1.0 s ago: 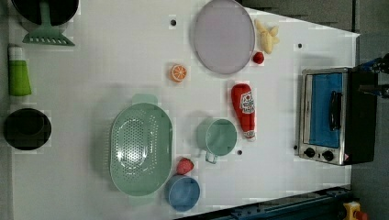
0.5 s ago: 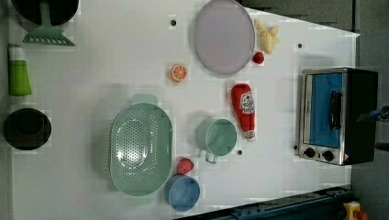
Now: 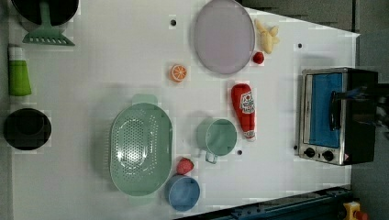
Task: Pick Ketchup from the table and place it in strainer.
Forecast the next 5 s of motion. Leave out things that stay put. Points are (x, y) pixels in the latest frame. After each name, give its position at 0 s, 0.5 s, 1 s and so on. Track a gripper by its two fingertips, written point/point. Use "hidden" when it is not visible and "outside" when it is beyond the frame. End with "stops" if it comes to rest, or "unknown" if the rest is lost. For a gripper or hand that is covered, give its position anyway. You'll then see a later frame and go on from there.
red plush ketchup bottle: (244, 109) (244, 109) (244, 110) (244, 111) (254, 113) (270, 113) (300, 110) (247, 122) (179, 140) (150, 147) (139, 145)
black two-finger gripper: (336, 95)/(355, 119) (281, 108)/(301, 111) (261, 110)/(276, 112) (242, 112)/(252, 113) (245, 113)/(253, 114) (261, 113)/(268, 114) (287, 106)/(296, 109) (234, 121)/(244, 123) (165, 138)/(177, 140) (137, 145)/(148, 146) (142, 136)/(162, 138)

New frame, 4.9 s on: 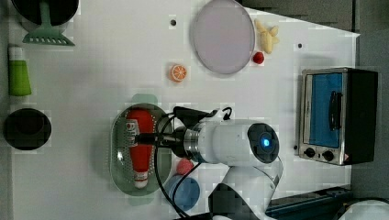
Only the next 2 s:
black two-finger gripper: (134, 139)/(153, 140) (171, 127)/(190, 132) (247, 98)/(274, 116) (326, 87)/(344, 113) (367, 81)/(381, 111)

